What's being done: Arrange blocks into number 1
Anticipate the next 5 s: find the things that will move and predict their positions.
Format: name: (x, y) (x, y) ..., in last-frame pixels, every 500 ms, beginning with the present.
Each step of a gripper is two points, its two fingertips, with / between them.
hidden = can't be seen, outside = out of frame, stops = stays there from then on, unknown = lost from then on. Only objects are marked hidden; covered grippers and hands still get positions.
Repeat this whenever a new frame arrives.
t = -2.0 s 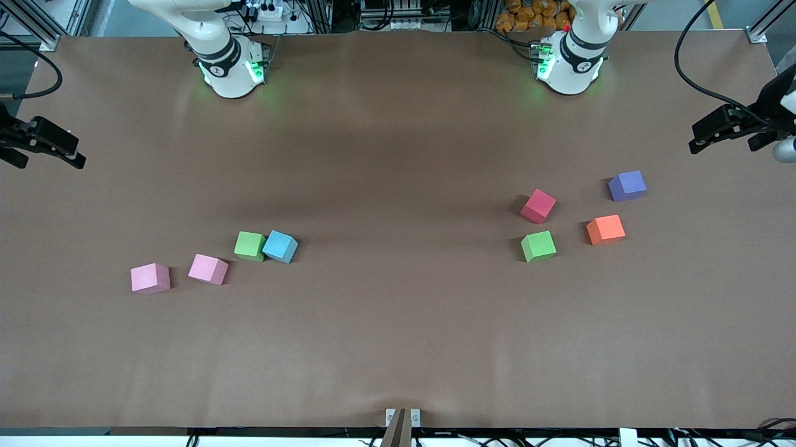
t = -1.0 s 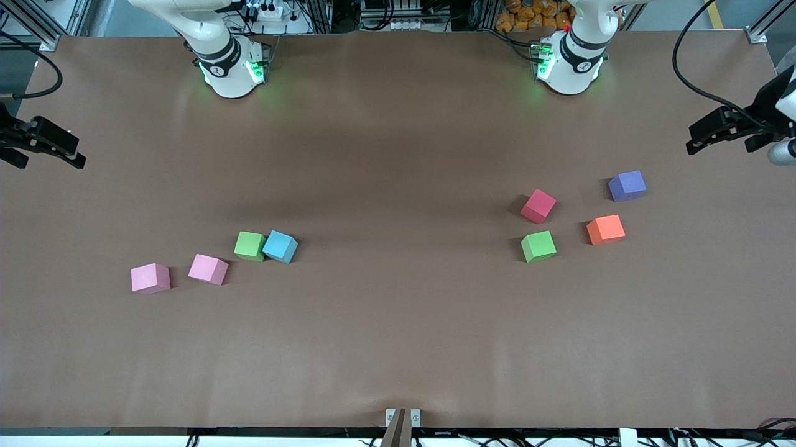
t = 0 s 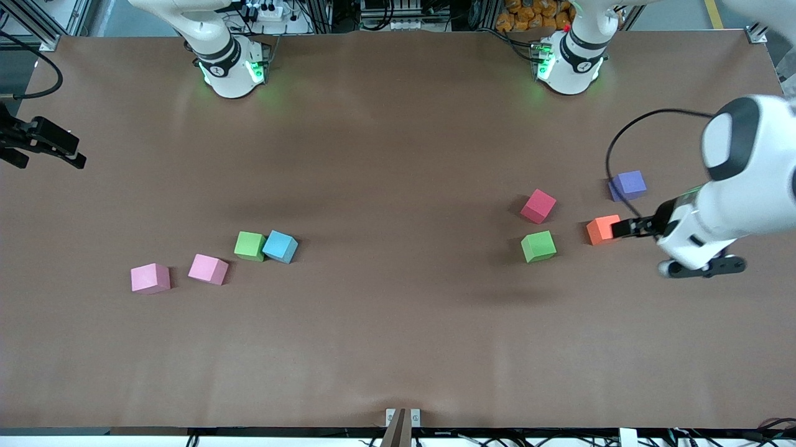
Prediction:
robot's left gripper: (613, 236)/(655, 232) (572, 250)/(610, 245) (553, 259)/(590, 252) (529, 261)/(563, 252) (516, 251)/(548, 244) (519, 251)/(551, 243) (525, 252)/(558, 244) (524, 249)/(556, 239) (523, 249)/(555, 238) (524, 247)/(548, 239) (522, 248)/(542, 241)
robot's right gripper: (29, 163)/(82, 164) (29, 163)/(82, 164) (30, 163)/(82, 164) (31, 164)/(84, 164) (32, 164)/(85, 165) (33, 164)/(85, 165) (33, 164)/(85, 165) (44, 167)/(95, 166) (77, 182)/(125, 180) (88, 192)/(134, 190) (129, 231)/(168, 242)

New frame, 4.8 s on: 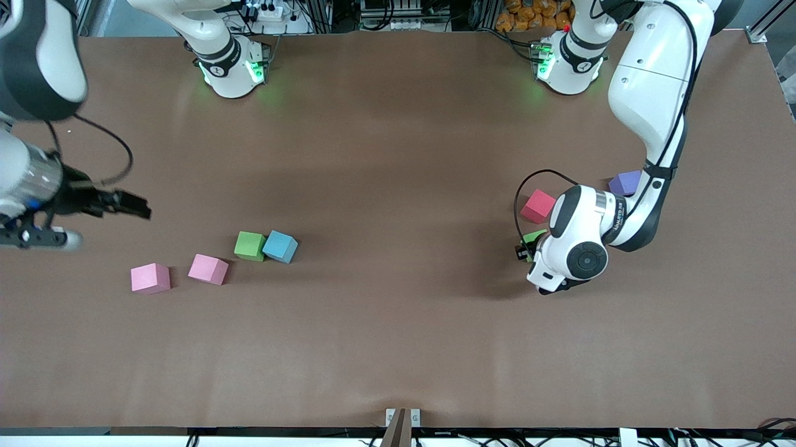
green cube: (539, 246) hidden hidden (408, 147) (396, 120) (394, 113) stops
pink cube: (208, 269) (208, 269) (208, 269) (208, 269) (208, 269) (208, 269) (208, 269) (208, 269) (220, 268) (235, 267) (319, 238)
robot's left gripper: (524, 247)/(544, 240) (496, 240)/(515, 232) (443, 200)/(463, 194) (400, 149)/(419, 146) (387, 111)/(405, 110) (385, 109)/(403, 108) (381, 106)/(404, 105) (378, 108)/(408, 107) (414, 161)/(446, 152) (499, 218)/(530, 202) (563, 232)/(595, 221)
robot's right gripper: (105, 212)/(148, 214) (145, 243)/(181, 255) (150, 260)/(186, 269) (170, 269)/(203, 278) (182, 264)/(213, 272) (188, 265)/(218, 272) (192, 265)/(220, 272) (197, 267)/(217, 271) (185, 274)/(207, 279) (221, 260)/(246, 264) (309, 228)/(334, 231)

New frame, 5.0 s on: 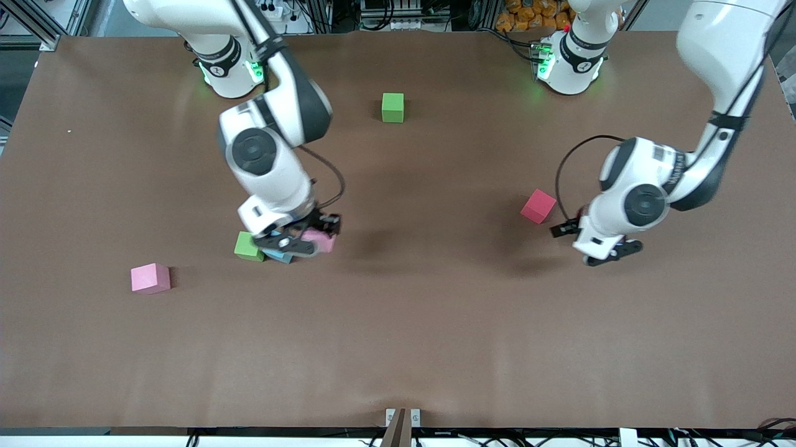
pink cube: (317, 240) (353, 205) (389, 171) (396, 145) (395, 137) (394, 134) stops
orange cube: hidden hidden (606, 230) (606, 230) (602, 234) (599, 239) (595, 245) (568, 242) (561, 241) (560, 241) (524, 227)
robot's left gripper: (560, 232)/(593, 220) (592, 233)/(626, 225) (590, 231)/(623, 225) (593, 232)/(620, 227) (598, 235)/(621, 231) (604, 246)/(628, 242) (581, 247)/(605, 242) (548, 241)/(571, 235) (545, 240)/(568, 233) (544, 239)/(567, 233) (514, 230)/(537, 225)
robot's right gripper: (306, 230)/(331, 233) (379, 188)/(402, 187) (389, 165)/(410, 162) (388, 141)/(409, 140) (381, 134)/(402, 134) (381, 128)/(402, 128) (382, 125)/(402, 126) (381, 124)/(402, 124) (378, 124)/(405, 123) (375, 123)/(406, 123) (329, 123)/(365, 126)

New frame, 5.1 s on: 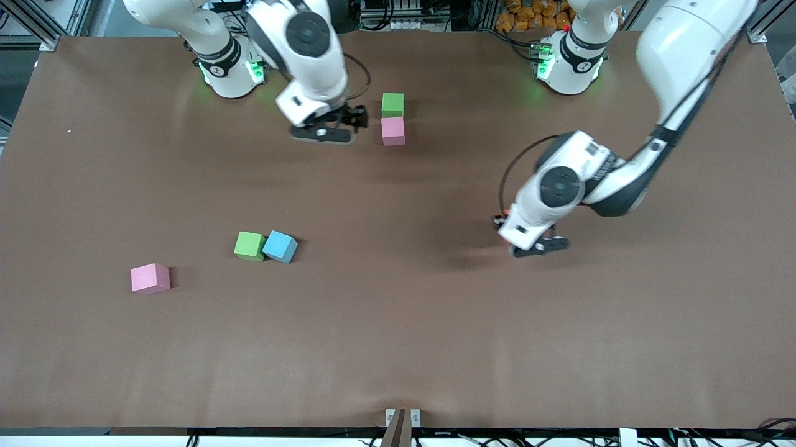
orange cube: (519, 225) (454, 196) (410, 180) (394, 164) (393, 157) (392, 152) (391, 145) stops
robot's left gripper: (505, 227)/(527, 223) (430, 197)/(453, 193) (396, 175)/(417, 172) (383, 158)/(403, 156) (383, 152)/(403, 150) (382, 148)/(401, 145) (381, 143)/(400, 140) (376, 142)/(405, 137) (378, 148)/(407, 142) (376, 160)/(408, 150) (432, 207)/(462, 190)
robot's right gripper: (319, 125)/(355, 129) (245, 163)/(288, 165) (149, 212)/(195, 210) (92, 246)/(133, 243) (93, 264)/(131, 253) (104, 282)/(140, 267) (103, 289)/(139, 278) (114, 290)/(149, 280) (123, 289)/(157, 279) (130, 288)/(163, 277) (136, 286)/(161, 278)

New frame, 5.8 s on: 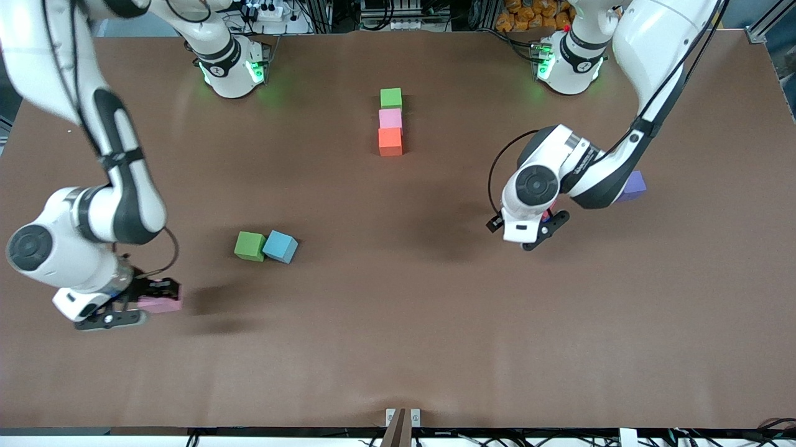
pink cube: (159, 298) (266, 260) (364, 216) (395, 183) (393, 172) (392, 161) stops
red cube: (537, 206) hidden (537, 206) (537, 206) (537, 206) (537, 206) (522, 217) (505, 228) (485, 237) (439, 225) (415, 212)
robot's left gripper: (498, 223)/(524, 201) (516, 219)/(539, 196) (529, 221)/(548, 195) (530, 218)/(549, 192) (532, 219)/(549, 194) (530, 219)/(544, 198) (534, 221)/(546, 205) (524, 241)/(537, 226) (471, 246)/(488, 233) (425, 230)/(443, 221) (402, 217)/(421, 210)
robot's right gripper: (150, 300)/(177, 296) (259, 259)/(288, 260) (359, 210)/(384, 211) (384, 179)/(407, 179) (380, 169)/(403, 170) (380, 160)/(402, 161) (381, 157)/(405, 157) (380, 156)/(405, 157) (351, 164)/(385, 166) (260, 202)/(296, 203) (183, 234)/(221, 231)

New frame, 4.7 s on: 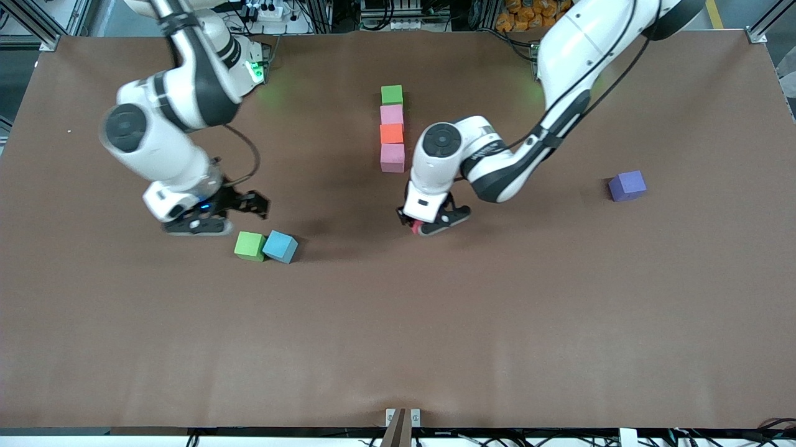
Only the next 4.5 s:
red cube: (420, 220) (411, 207) (400, 195) (394, 190) (392, 185) (391, 181) stops
robot's left gripper: (409, 224)/(428, 215) (398, 212)/(418, 207) (386, 194)/(405, 191) (384, 194)/(404, 191) (383, 190)/(402, 188) (381, 184)/(401, 183) (380, 181)/(403, 179) (376, 183)/(407, 179) (403, 207)/(437, 197) (483, 253)/(519, 238)
robot's right gripper: (225, 217)/(261, 216) (165, 245)/(203, 241) (122, 255)/(163, 251) (82, 241)/(127, 238) (79, 235)/(124, 232) (63, 215)/(108, 216) (48, 206)/(96, 206) stops

